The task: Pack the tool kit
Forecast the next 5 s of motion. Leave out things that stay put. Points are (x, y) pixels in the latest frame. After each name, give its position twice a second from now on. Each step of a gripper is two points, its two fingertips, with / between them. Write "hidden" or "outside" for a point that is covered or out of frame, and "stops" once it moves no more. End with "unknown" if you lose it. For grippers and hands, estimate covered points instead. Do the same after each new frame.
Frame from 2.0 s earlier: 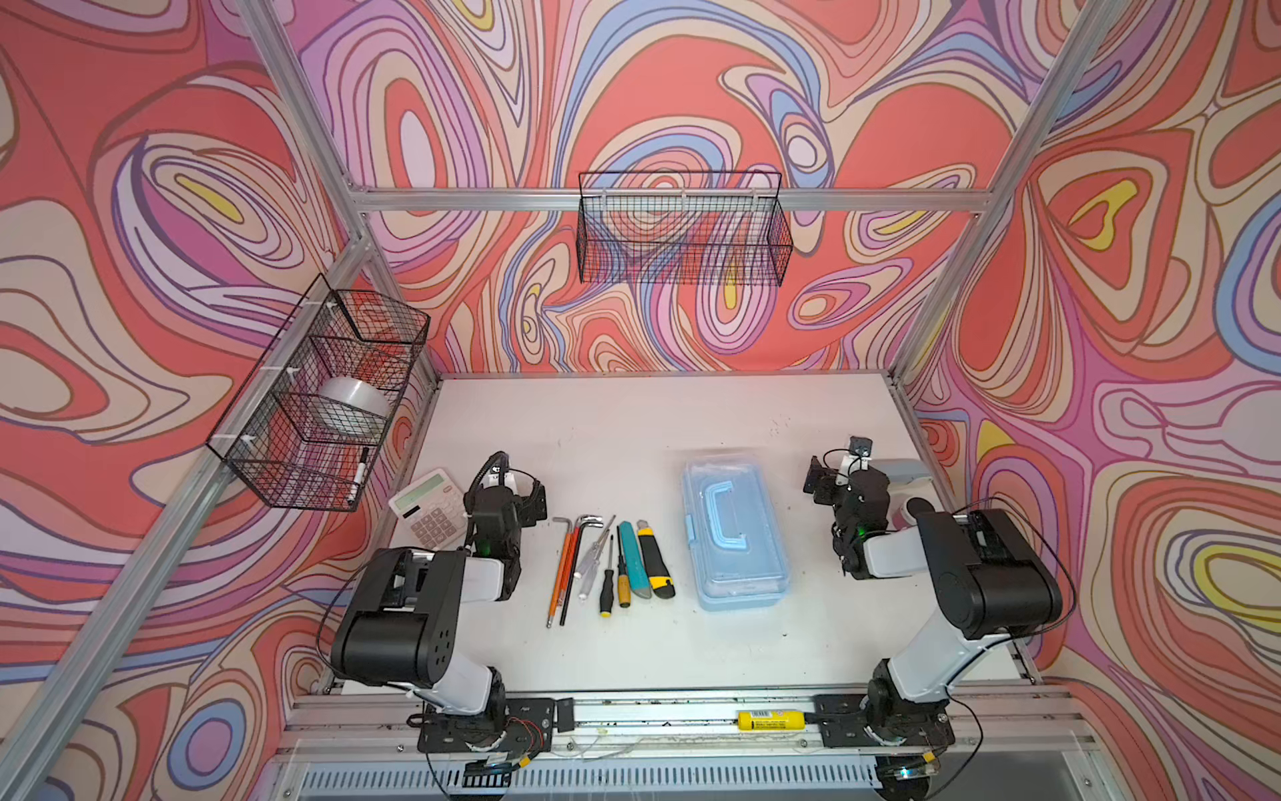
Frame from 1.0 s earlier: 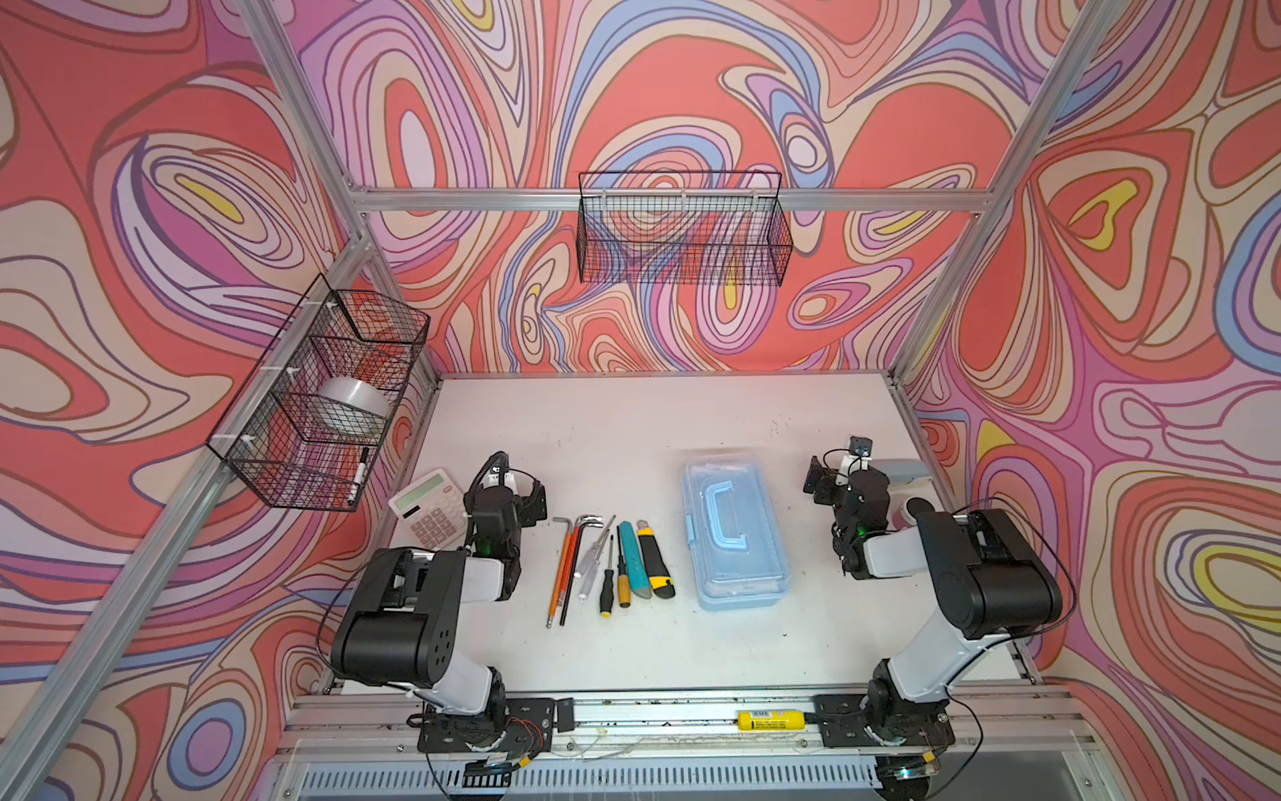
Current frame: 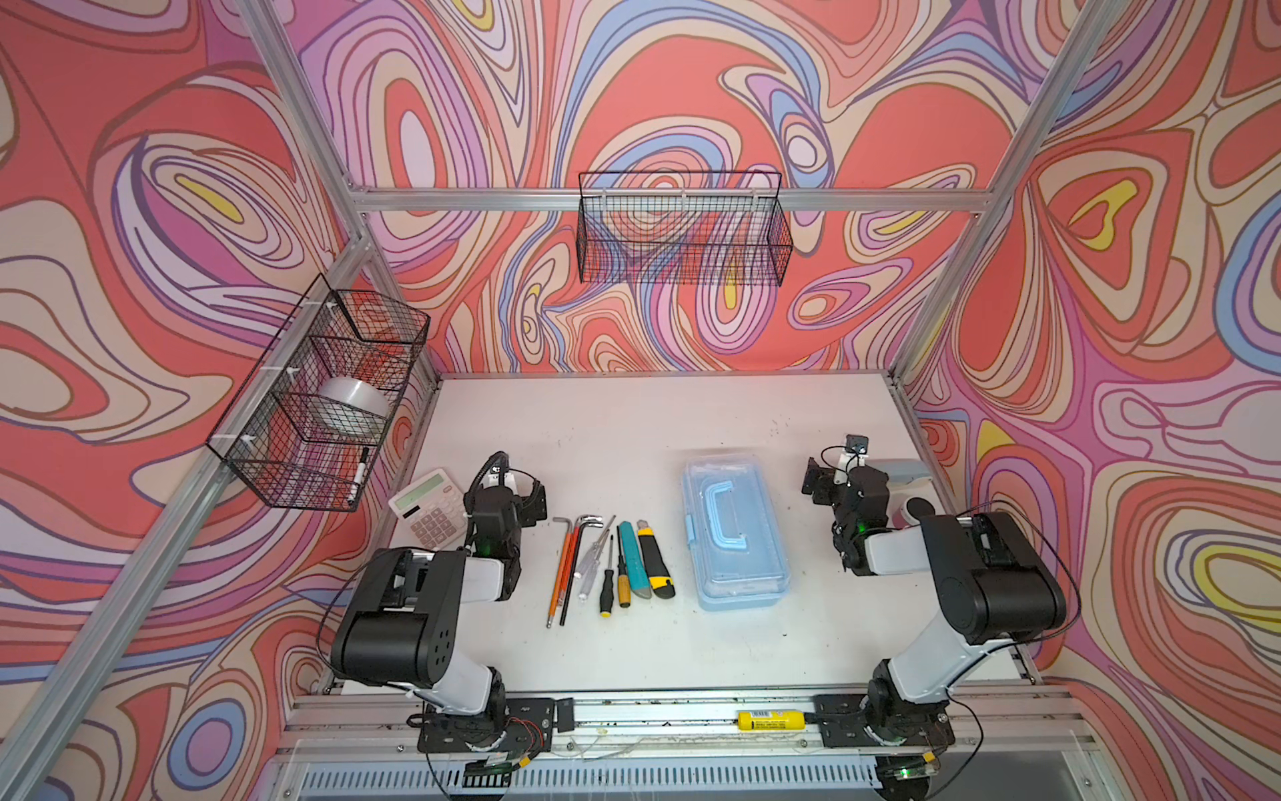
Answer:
blue tool box with clear lid: (733, 531) (733, 531) (733, 531) (733, 531) (733, 531) (731, 531) (732, 527) (733, 527) (734, 524) (735, 514) (731, 505)
robot's left gripper: (486, 485)/(534, 482) (482, 486)/(530, 481) (476, 446)/(526, 428) (594, 492)/(627, 485) (644, 511)/(669, 508) (658, 509)/(683, 506) (665, 511)/(691, 509) (665, 515)/(691, 512) (667, 507)/(695, 506) (658, 501)/(685, 499) (674, 504)/(696, 499)
robot's right gripper: (810, 460)/(855, 464) (785, 421)/(833, 426) (759, 424)/(806, 428) (703, 473)/(733, 473) (702, 514)/(724, 516) (696, 517)/(716, 520) (697, 507)/(711, 512) (694, 501)/(704, 506) (703, 502)/(706, 503) (717, 486)/(718, 488) (721, 477)/(722, 479)

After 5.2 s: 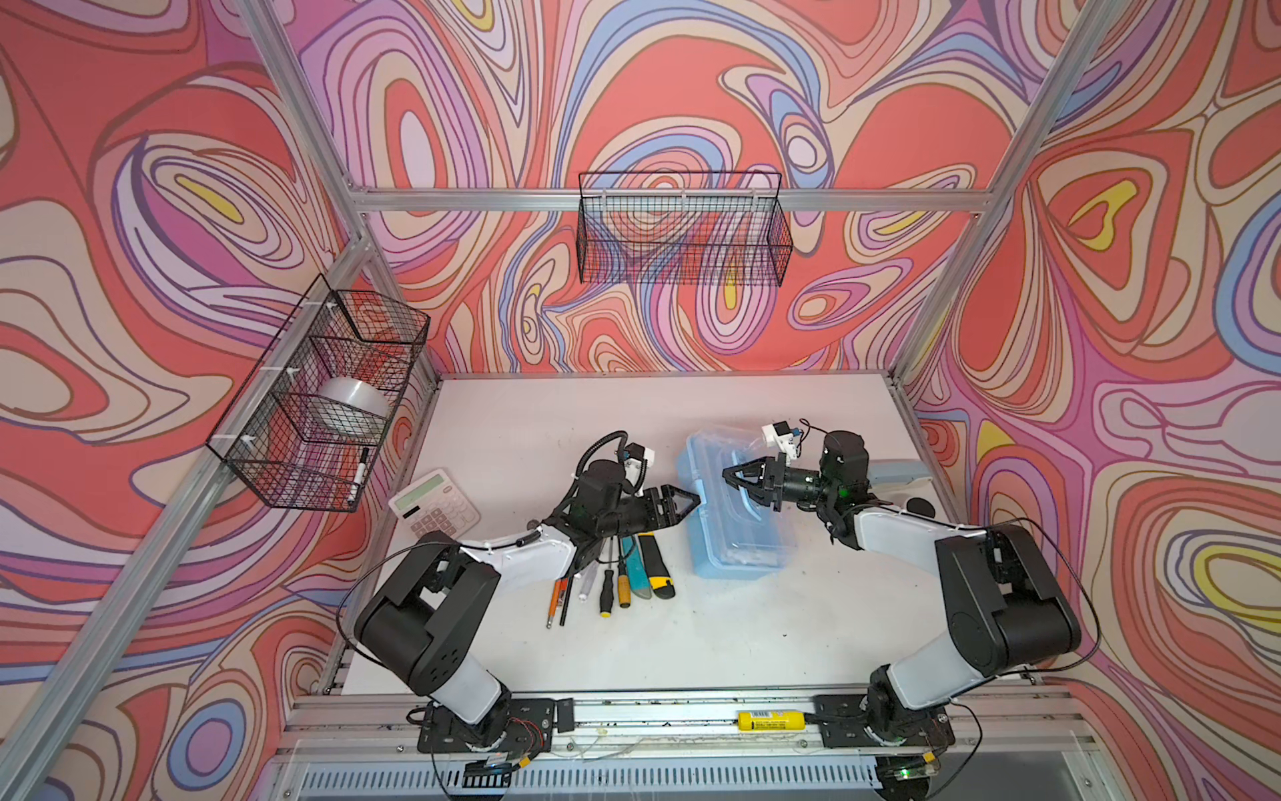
robot's left gripper: (678, 506)/(698, 500) (686, 504)/(704, 498) (691, 496)/(700, 487) (690, 495)/(697, 483) (688, 494)/(695, 481) (686, 494)/(693, 480) (679, 489)/(685, 475) (659, 483)/(672, 471) (664, 480)/(681, 467) (681, 468)/(696, 455) (690, 461)/(706, 449)
robot's right gripper: (723, 473)/(723, 476) (722, 472)/(722, 475) (724, 470)/(724, 473) (724, 467)/(723, 470) (723, 466)/(723, 469) (722, 468)/(722, 470) (719, 466)/(719, 469) (708, 468)/(709, 471) (702, 457)/(702, 460) (703, 461)/(704, 464) (717, 448)/(724, 461)

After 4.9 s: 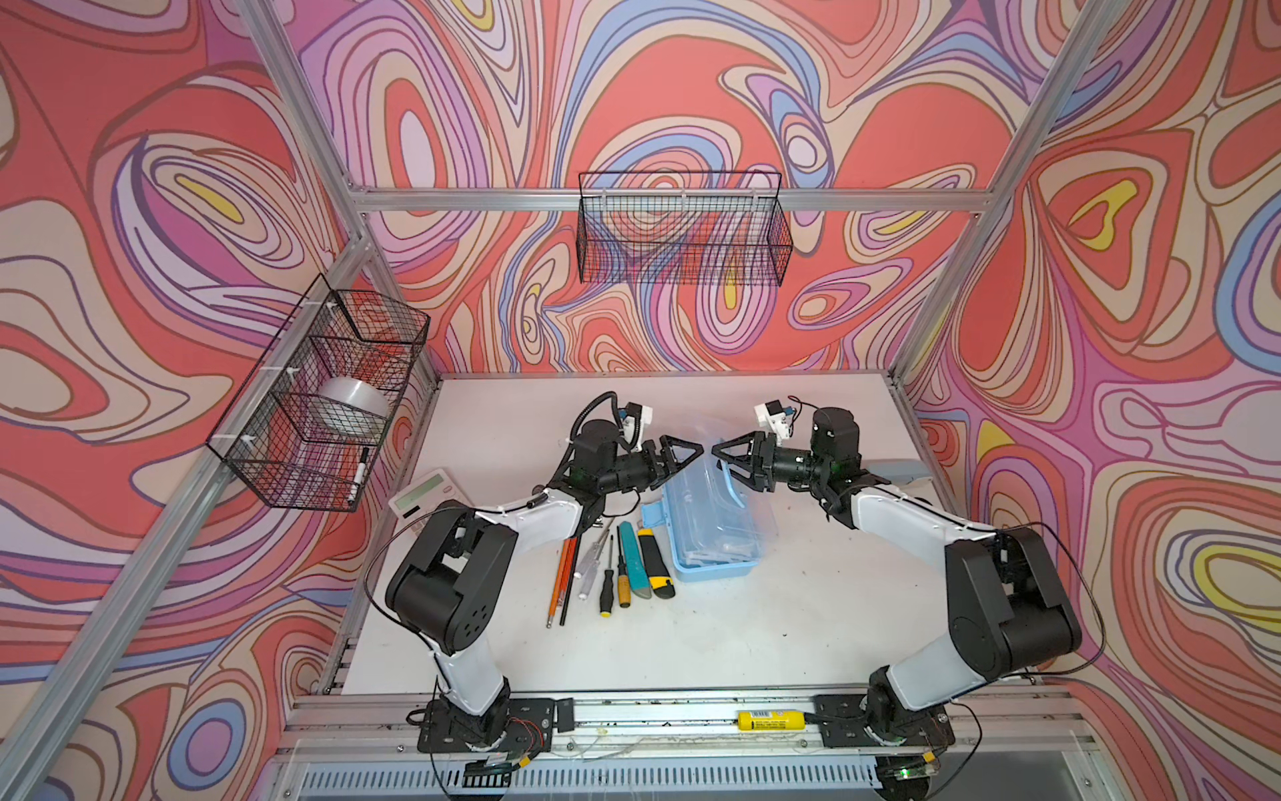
blue tool box with clear lid: (707, 505) (715, 499) (737, 503) (749, 505) stops
robot's left gripper: (687, 463)/(703, 451) (720, 444)/(737, 433) (761, 439)/(780, 429) (761, 439)/(781, 429) (688, 436)/(724, 433) (575, 508)/(607, 504) (553, 535)/(569, 532) stops
robot's right gripper: (713, 450)/(718, 463) (767, 430)/(783, 442) (797, 441)/(818, 455) (806, 444)/(827, 457) (731, 453)/(752, 455) (683, 492)/(703, 489) (674, 498)/(688, 497) (671, 499)/(685, 498) stops

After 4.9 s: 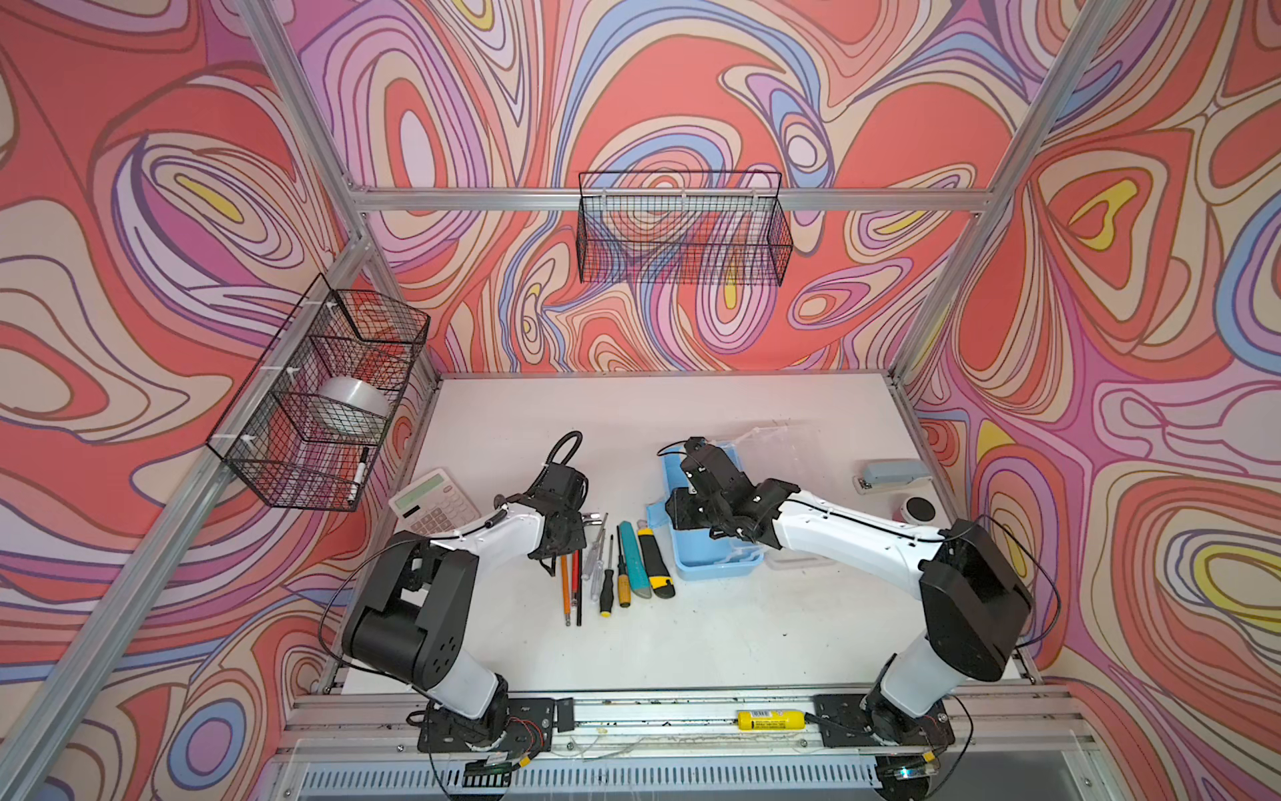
orange hex key: (564, 569) (564, 567) (607, 545) (650, 524) (693, 503) (698, 509) (703, 515) stops
robot's left gripper: (561, 543)/(565, 542) (560, 540)/(563, 539) (560, 507)/(563, 506) (611, 487)/(614, 486) (685, 468)/(687, 467) (702, 483)/(705, 482) (703, 486)/(705, 486) (701, 488)/(715, 486) (696, 470)/(712, 468) (611, 497)/(629, 495) (567, 531)/(576, 529)
robot's right gripper: (667, 507)/(681, 506) (667, 502)/(682, 502) (671, 495)/(684, 495) (692, 472)/(706, 474) (721, 460)/(736, 463) (725, 467)/(739, 469) (723, 471)/(737, 474) (719, 474)/(733, 476) (713, 468)/(727, 469) (687, 488)/(701, 486) (683, 499)/(696, 498)

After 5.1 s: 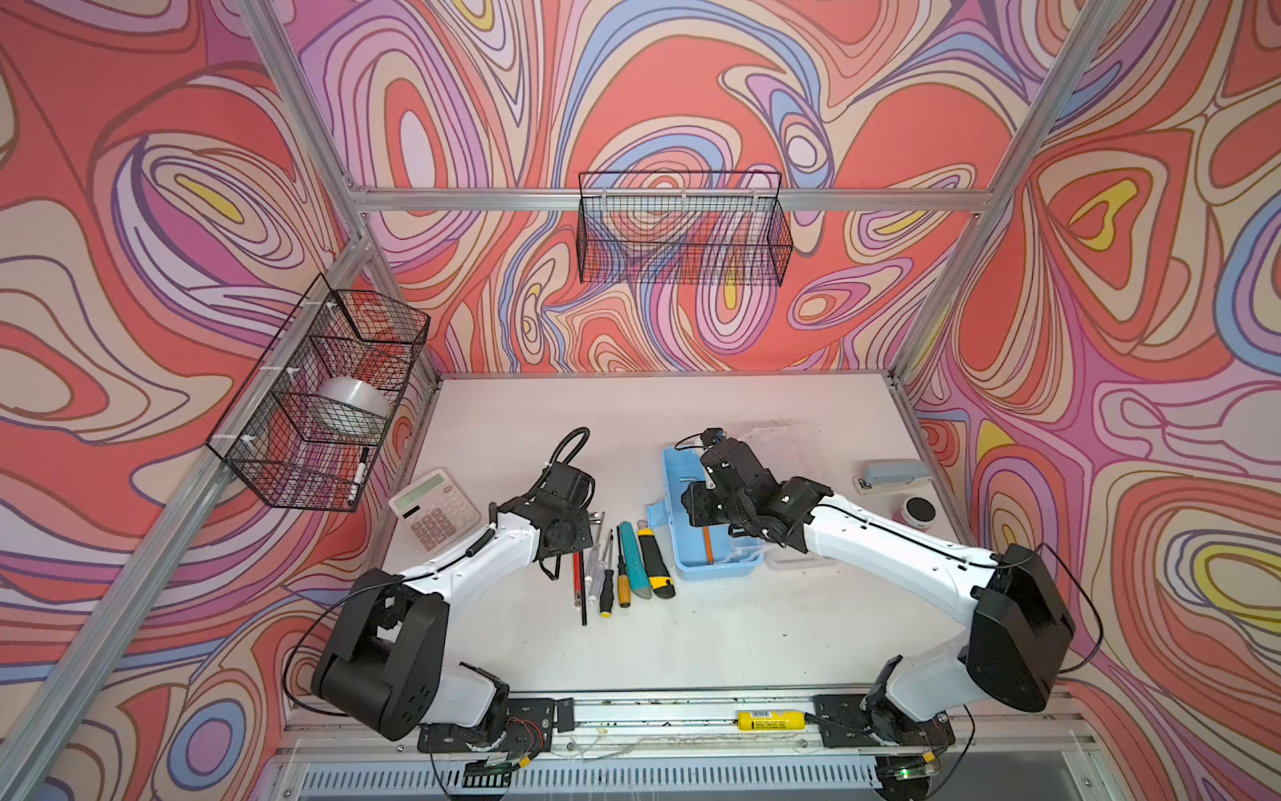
red hex key: (576, 557) (576, 557) (576, 557) (576, 556) (577, 544) (605, 508) (689, 507) (691, 512) stops
robot's left gripper: (566, 537)/(574, 535) (570, 544)/(576, 542) (571, 544)/(577, 543) (574, 543)/(576, 542) (569, 535)/(570, 535) (611, 491)/(612, 491) (687, 487)/(688, 487) (688, 501)/(689, 500) (687, 500)/(696, 498) (689, 492)/(705, 489) (651, 476)/(670, 475)
robot's right gripper: (683, 499)/(695, 498) (681, 497)/(694, 496) (681, 498)/(694, 496) (681, 498)/(693, 497) (682, 495)/(695, 494) (701, 480)/(713, 480) (718, 472)/(731, 473) (726, 475)/(739, 476) (726, 475)/(739, 476) (722, 470)/(736, 471) (716, 467)/(728, 468)

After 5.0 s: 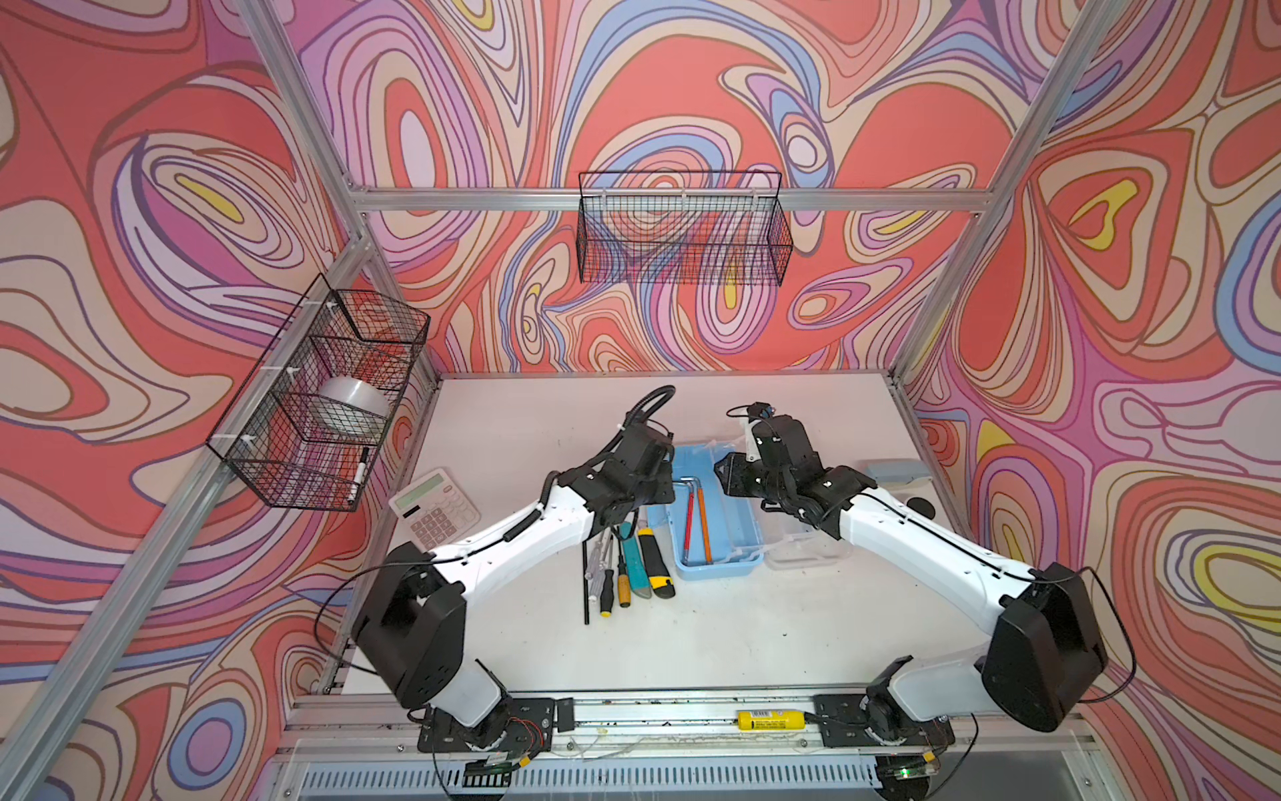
black hex key: (584, 571) (584, 571) (584, 571) (584, 571) (584, 571) (576, 563) (623, 520) (657, 498) (675, 505) (692, 512) (703, 517)
robot's left gripper: (651, 476)/(670, 475) (567, 516)/(583, 513) (574, 537)/(586, 536) (579, 545)/(588, 543) (582, 546)/(586, 545) (572, 538)/(573, 537) (597, 490)/(597, 489) (670, 470)/(671, 469) (690, 478)/(691, 477) (694, 492)/(695, 492) (697, 491)/(702, 489)
robot's right gripper: (716, 467)/(728, 468) (703, 478)/(716, 479) (701, 483)/(713, 484) (700, 486)/(713, 487) (699, 490)/(711, 490) (697, 493)/(710, 494) (702, 485)/(715, 486) (715, 468)/(728, 470) stops

